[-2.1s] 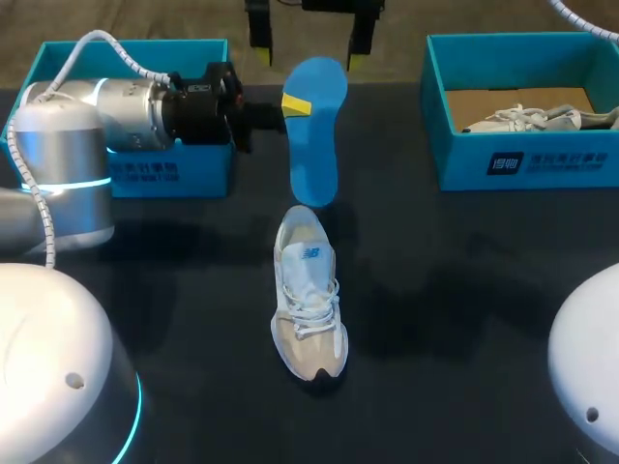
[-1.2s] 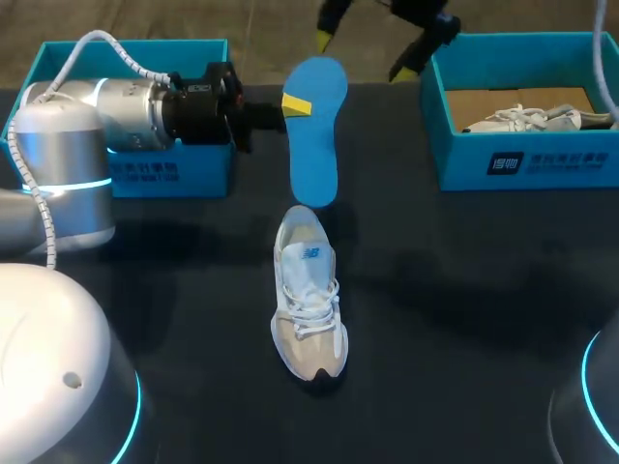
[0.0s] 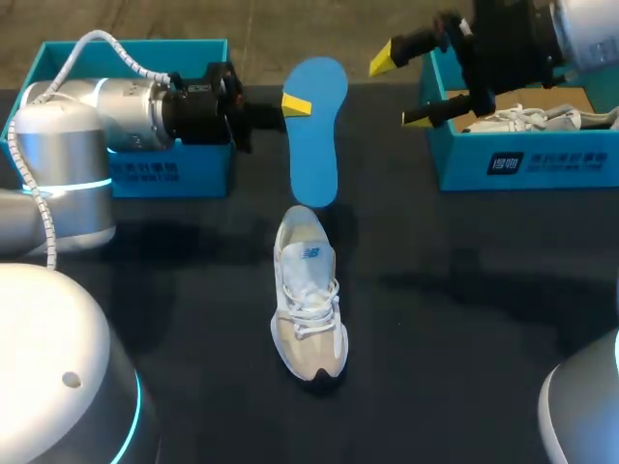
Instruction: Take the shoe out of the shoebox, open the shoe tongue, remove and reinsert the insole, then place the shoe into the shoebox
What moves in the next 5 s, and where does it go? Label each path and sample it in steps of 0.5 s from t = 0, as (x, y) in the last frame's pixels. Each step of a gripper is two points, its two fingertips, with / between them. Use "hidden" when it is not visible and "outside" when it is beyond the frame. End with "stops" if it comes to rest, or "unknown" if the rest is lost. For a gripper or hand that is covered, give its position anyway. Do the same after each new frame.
blue and black insole: (314, 130) (314, 130) (314, 130) (309, 114) (303, 98) (301, 89) (305, 90) (309, 92) (310, 101) (311, 110) (315, 113)
robot's left gripper: (311, 111)/(310, 109) (311, 111)/(310, 109) (311, 111)/(310, 109) (306, 110)/(306, 108) (296, 91)/(296, 91) (296, 89)/(296, 90) (301, 77)/(301, 80) (307, 95)/(307, 98) (305, 94)/(305, 98) (308, 103)/(308, 107) (312, 103)/(312, 106)
robot's right gripper: (371, 72)/(402, 116) (375, 85)/(395, 127) (383, 100)/(396, 143) (382, 100)/(396, 143) (383, 100)/(396, 142) (383, 100)/(396, 143) (382, 99)/(396, 142) (382, 99)/(396, 142) (382, 99)/(396, 142) (382, 99)/(395, 142) (357, 95)/(370, 137)

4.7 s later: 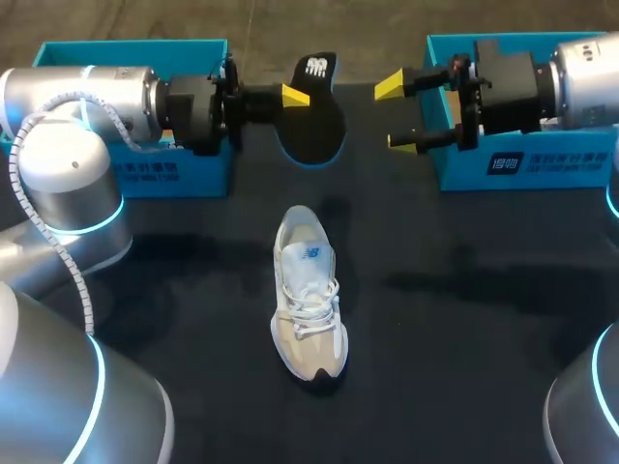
blue and black insole: (312, 112) (319, 113) (329, 110) (328, 108) (327, 103) (325, 94) (322, 82) (322, 82) (325, 89) (314, 101) (300, 114)
robot's left gripper: (309, 103)/(309, 106) (315, 104)/(315, 107) (326, 100)/(326, 103) (324, 100)/(324, 103) (323, 94)/(322, 111) (288, 90)/(290, 135) (253, 101)/(253, 145) (254, 99)/(254, 143) (245, 98)/(236, 152) (247, 100)/(231, 155) (238, 123)/(218, 175)
robot's right gripper: (376, 97)/(389, 139) (343, 95)/(355, 138) (322, 103)/(329, 127) (323, 113)/(325, 120) (324, 111)/(324, 113) (326, 102)/(326, 102) (318, 96)/(318, 97) (319, 96)/(319, 96) (325, 114)/(325, 113) (315, 128)/(315, 128) (297, 145)/(297, 144)

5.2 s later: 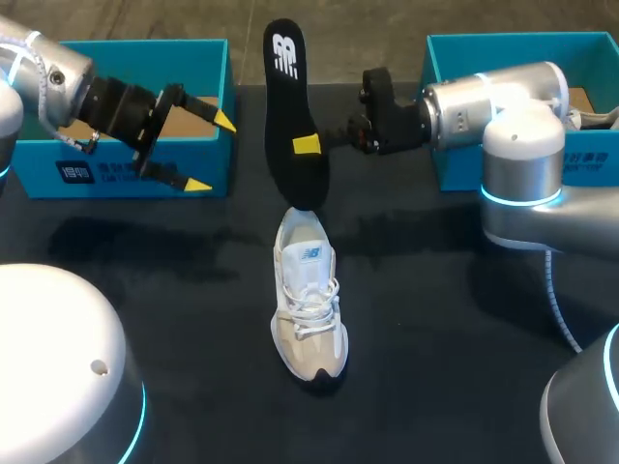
blue and black insole: (294, 119) (293, 123) (290, 139) (283, 154) (285, 167) (289, 183) (291, 198) (292, 211) (294, 220) (296, 222) (298, 226)
robot's left gripper: (233, 133)/(211, 184) (231, 159)/(209, 206) (238, 166)/(216, 211) (240, 168)/(222, 214) (239, 170)/(222, 215) stops
robot's right gripper: (294, 147)/(293, 146) (293, 150)/(292, 150) (290, 167)/(290, 167) (284, 179)/(284, 179) (287, 193)/(287, 192) (291, 210)/(291, 209) (291, 222)/(291, 222) (294, 237)/(294, 236) (297, 248)/(297, 248) (295, 243)/(295, 241) (295, 235)/(295, 234)

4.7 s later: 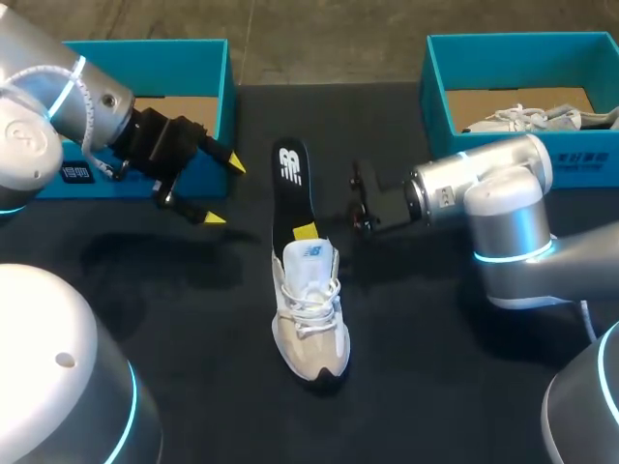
blue and black insole: (297, 220) (299, 231) (302, 241) (303, 241) (304, 241) (303, 254) (306, 253) (304, 259) (303, 265) (303, 268) (307, 270)
robot's right gripper: (294, 237)/(295, 234) (297, 240)/(297, 239) (300, 258)/(300, 258) (296, 251)/(297, 248) (295, 243)/(295, 243) (294, 257)/(294, 257) (288, 244)/(289, 242) (289, 239)/(289, 239) (283, 255)/(283, 255) (276, 244)/(278, 242) (280, 235)/(284, 232)

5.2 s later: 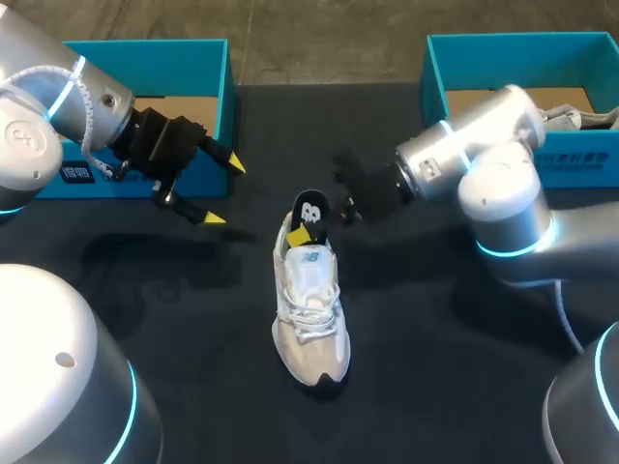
blue and black insole: (310, 272) (308, 270) (306, 270) (302, 275) (301, 286) (302, 290) (303, 292) (304, 293) stops
robot's right gripper: (288, 242)/(292, 239) (301, 238)/(305, 235) (300, 236)/(302, 235) (294, 239)/(294, 238) (295, 256)/(295, 256) (291, 255)/(293, 255) (292, 243)/(293, 243) (294, 256)/(294, 256) (293, 262)/(294, 262) stops

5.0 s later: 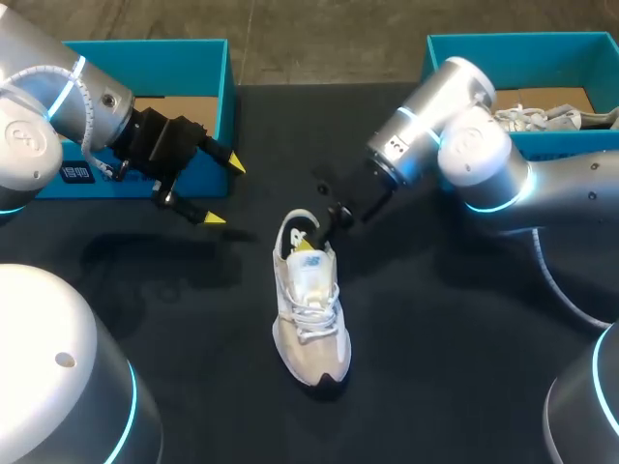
robot's left gripper: (240, 175)/(223, 220) (240, 175)/(223, 220) (240, 175)/(223, 220) (240, 175)/(223, 220) (240, 175)/(223, 220) (240, 175)/(223, 220) (240, 175)/(223, 220) (240, 175)/(223, 220) (240, 175)/(223, 220) (219, 163)/(199, 207) (189, 153)/(168, 197)
robot's right gripper: (296, 262)/(297, 262) (292, 272)/(293, 273) (286, 272)/(291, 274) (284, 250)/(292, 250) (283, 231)/(292, 230) (283, 209)/(293, 207) (287, 201)/(288, 201) (293, 203)/(293, 203) (293, 200)/(293, 200) (301, 211)/(301, 211) (293, 218)/(293, 218)

